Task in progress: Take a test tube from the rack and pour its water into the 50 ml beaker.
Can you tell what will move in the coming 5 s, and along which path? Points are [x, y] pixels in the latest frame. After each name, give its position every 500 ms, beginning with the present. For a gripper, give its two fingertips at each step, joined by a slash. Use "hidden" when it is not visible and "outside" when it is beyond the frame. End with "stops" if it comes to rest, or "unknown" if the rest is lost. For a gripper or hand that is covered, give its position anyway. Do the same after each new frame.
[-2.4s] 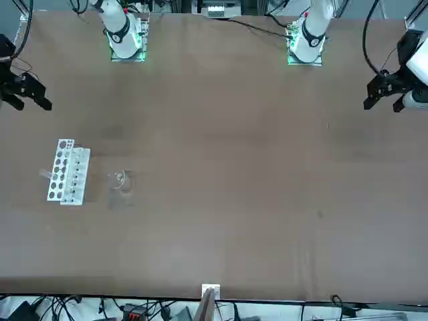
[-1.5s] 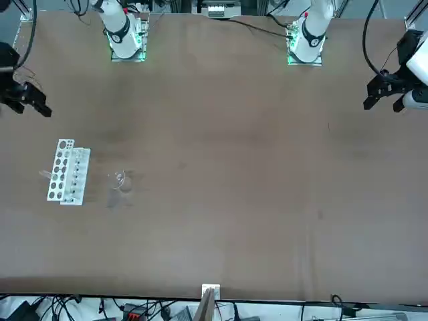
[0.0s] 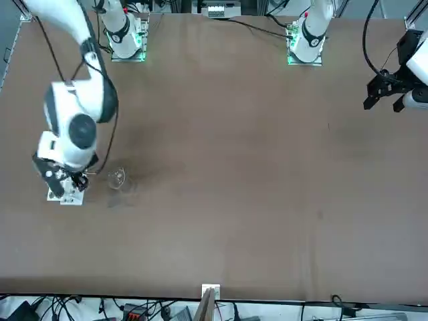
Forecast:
left gripper: [83, 187]/[75, 167] [72, 189]/[68, 167] [60, 190]/[60, 167] [51, 191]/[55, 167] [45, 191]/[49, 166] [44, 189]/[49, 165] [43, 186]/[47, 164] [42, 183]/[46, 164] [41, 181]/[45, 166] [41, 181]/[44, 168] [40, 180]/[43, 169]

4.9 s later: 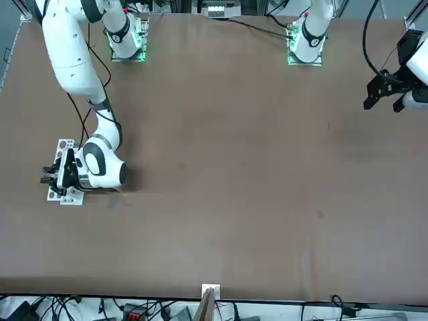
clear glass test tube: [55, 177] [52, 177] [46, 177] [33, 175] hidden hidden hidden [124, 160] [126, 158] [130, 156] [134, 158]
left gripper: [41, 181]/[43, 169] [38, 180]/[41, 169] [32, 179]/[35, 168] [18, 178]/[21, 166] [34, 176]/[36, 164] [51, 174]/[51, 162] [72, 171]/[71, 159] [103, 169]/[100, 157] [121, 168]/[116, 156] [124, 168]/[119, 157] [127, 170]/[122, 160]

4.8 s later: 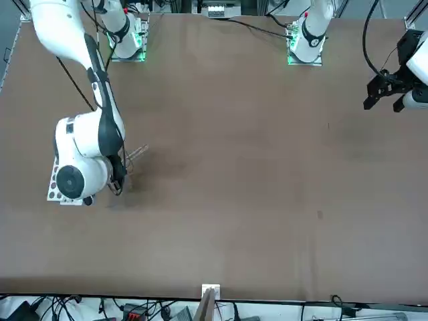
clear glass test tube: [132, 156] [136, 160] [137, 165] [138, 164] [138, 165] [138, 165] [138, 165] [136, 164] [136, 164] [134, 165] [130, 167]
left gripper: [126, 169]/[120, 158] [129, 172]/[124, 161] [129, 175]/[124, 164] [130, 175]/[126, 163] [131, 175]/[127, 163] [132, 174]/[128, 163] [133, 174]/[130, 163] [132, 173]/[129, 163] [131, 173]/[128, 163] [129, 174]/[126, 164] [122, 175]/[120, 164]

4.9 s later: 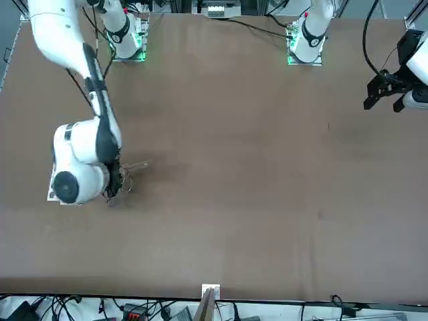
clear glass test tube: [132, 167] [123, 165] hidden hidden hidden hidden [29, 169] [31, 168] stops
left gripper: [124, 176]/[122, 165] [115, 173]/[114, 161] [69, 172]/[70, 160] [38, 171]/[41, 159] [23, 170]/[28, 158] [18, 170]/[24, 157] [13, 169]/[20, 157] [16, 167]/[23, 156] stops

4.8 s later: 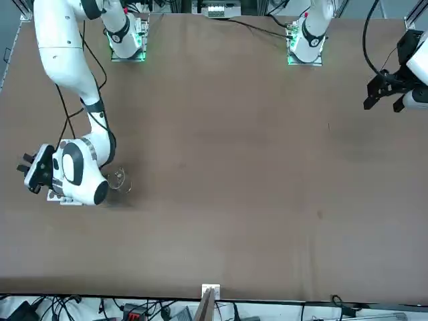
clear glass test tube: [33, 168] [35, 169] [37, 169] [39, 170] [42, 171] [44, 172] [46, 172] [48, 173] [51, 174] [54, 176] [54, 177]
left gripper: [17, 167]/[24, 156] [19, 168]/[26, 156] [21, 169]/[28, 157] [23, 169]/[29, 158] [27, 170]/[33, 159] [29, 171]/[35, 160] [31, 172]/[36, 161] [33, 173]/[38, 162] [35, 173]/[40, 162] [36, 178]/[44, 159] [36, 182]/[46, 155]

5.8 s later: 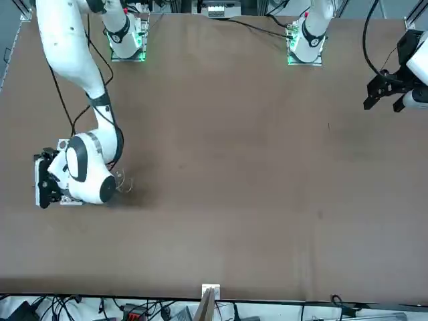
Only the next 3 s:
left gripper: [36, 185]/[44, 150] [56, 187]/[51, 155] [75, 170]/[51, 155] [68, 148]/[41, 143] [66, 128]/[38, 129] [66, 114]/[39, 116] [67, 102]/[39, 105]

